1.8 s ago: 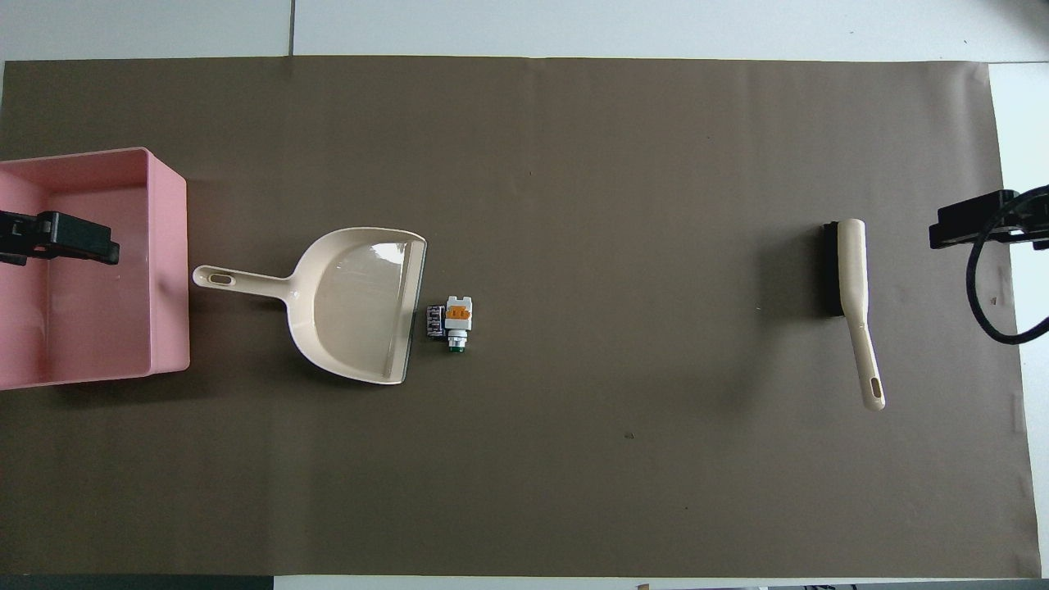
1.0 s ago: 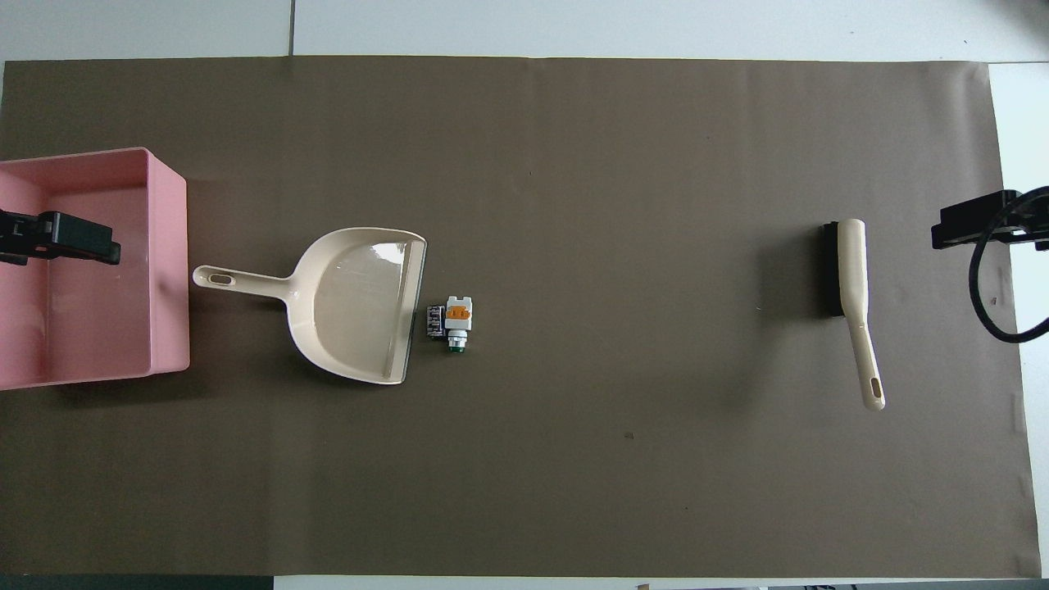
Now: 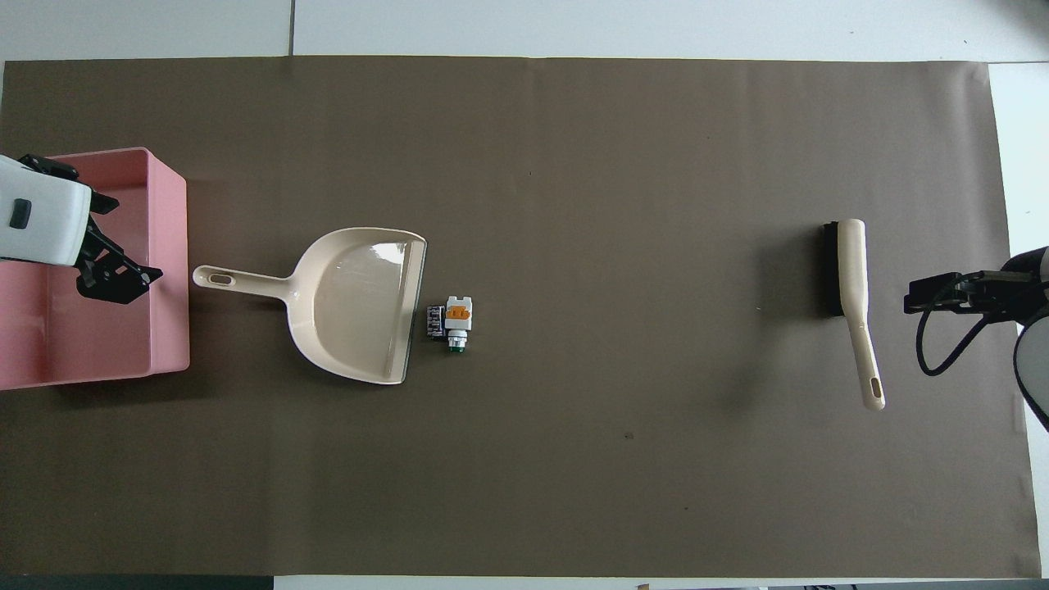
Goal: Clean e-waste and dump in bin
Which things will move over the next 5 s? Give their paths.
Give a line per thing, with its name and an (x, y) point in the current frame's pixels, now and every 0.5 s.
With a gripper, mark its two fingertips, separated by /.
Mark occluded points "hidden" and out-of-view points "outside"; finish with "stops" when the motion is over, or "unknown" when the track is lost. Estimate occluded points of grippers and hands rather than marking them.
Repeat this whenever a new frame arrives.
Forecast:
beige dustpan: (341, 303) (341, 303) (341, 303) (341, 295) (341, 287) (332, 288) (334, 302) (346, 318) (349, 327) stops
beige hand brush with black bristles: (851, 302) (851, 302) (851, 302) (851, 302) (851, 301) (850, 299) (819, 284) (720, 298) (608, 330) (519, 350) (469, 359)
robot's left gripper: (142, 270)/(99, 206) (226, 298)/(218, 232) (257, 306)/(258, 246) (259, 307)/(259, 251) (261, 289)/(261, 269) (249, 292)/(249, 271) (256, 304)/(256, 282) (261, 324)/(263, 303) (267, 336)/(267, 315) stops
robot's right gripper: (991, 310)/(915, 301) (922, 339)/(858, 336) (905, 354)/(845, 353) (902, 355)/(844, 354) (892, 358)/(840, 357) (867, 354)/(851, 354) (856, 338)/(839, 339) (731, 348)/(713, 349) (607, 404)/(590, 405) (533, 403)/(516, 405) (491, 413)/(474, 416)

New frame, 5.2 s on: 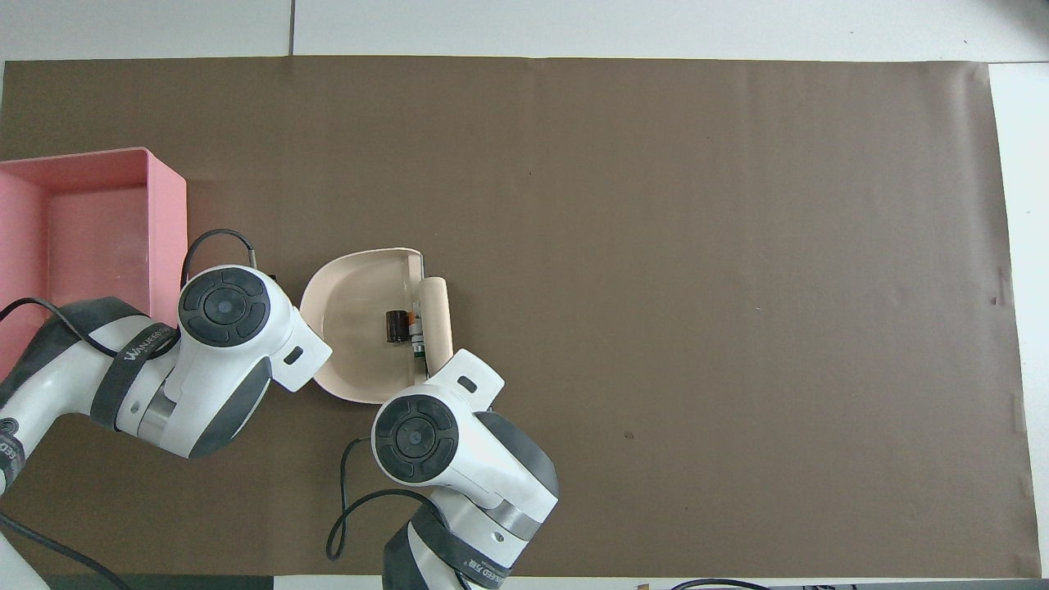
beige dustpan: (351, 325) (347, 319) (343, 308) (344, 302) (211, 261) (65, 246) (15, 252) (7, 271) hidden hidden hidden
beige hand brush with black bristles: (439, 359) (371, 347) (417, 347) (634, 256) (792, 255) (835, 293) (848, 315) (858, 319) stops
black capacitor: (397, 326) (325, 328) (321, 315) (324, 313) (194, 278) (42, 270) hidden hidden (84, 285) (74, 269) (64, 219)
white push-button switch: (420, 334) (347, 326) (349, 313) (349, 310) (217, 272) (68, 261) hidden hidden (115, 295) stops
robot's left gripper: (268, 338)/(267, 317) (267, 336)/(265, 315) (266, 323)/(264, 302) (273, 322)/(270, 301) (132, 282)/(129, 258) outside outside outside outside outside outside
robot's right gripper: (453, 416)/(436, 418) (383, 411)/(365, 412) (430, 413)/(410, 414) (634, 329)/(613, 326) (825, 312)/(806, 311) (856, 352)/(838, 351) (867, 371)/(850, 372) (880, 374)/(863, 374) (884, 377)/(857, 378) (909, 357)/(845, 361) (967, 271)/(890, 276)

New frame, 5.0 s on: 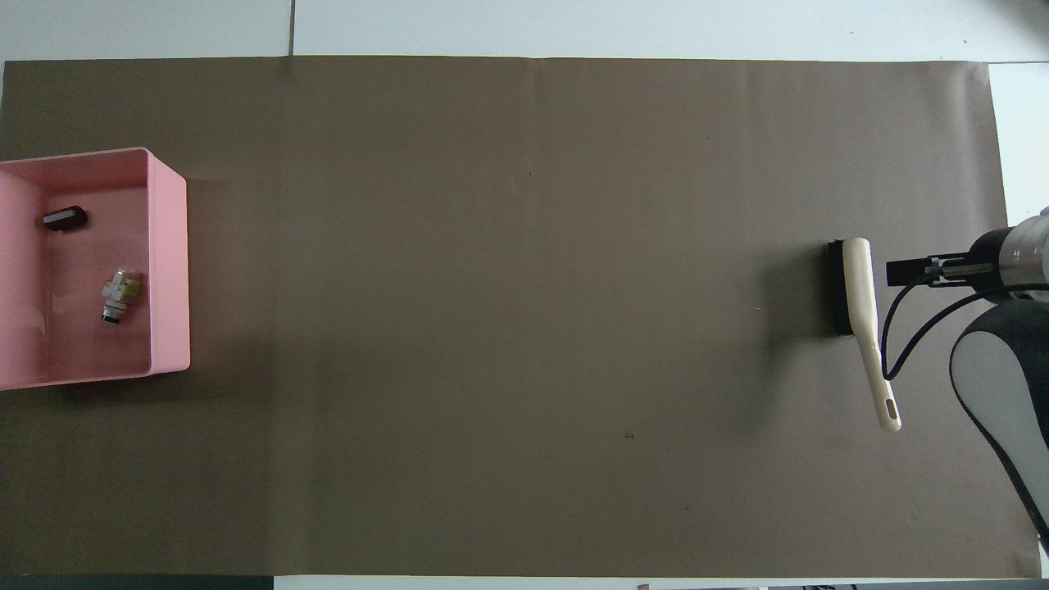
beige dustpan: hidden hidden hidden (43, 242) (191, 265) (303, 293) (337, 304) stops
black capacitor: (64, 218) (61, 195) (61, 195) (61, 195) hidden (61, 195) stops
robot's left gripper: outside outside outside outside (66, 268)/(67, 243) (217, 288)/(221, 266) (249, 294)/(253, 273) (256, 307)/(263, 271) (218, 314)/(210, 251) (220, 325)/(172, 278) (197, 297)/(131, 276)
robot's right gripper: (969, 270)/(892, 274) outside/(986, 241) outside/(1043, 240) outside/(1013, 243) outside/(994, 243) outside/(993, 246) outside/(988, 248) outside/(975, 247) (1032, 254)/(933, 247) (1036, 253)/(938, 247) (1043, 253)/(945, 247)

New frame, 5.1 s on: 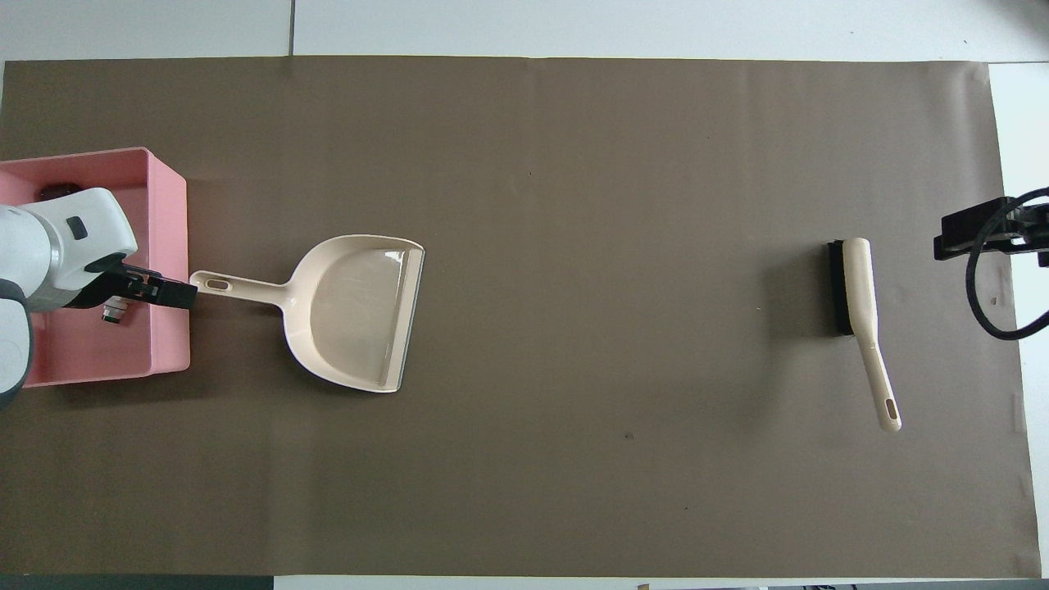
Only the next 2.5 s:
robot's left gripper: (182, 289)/(114, 271) (108, 259)/(24, 243) (82, 259)/outside (90, 265)/(1, 260) stops

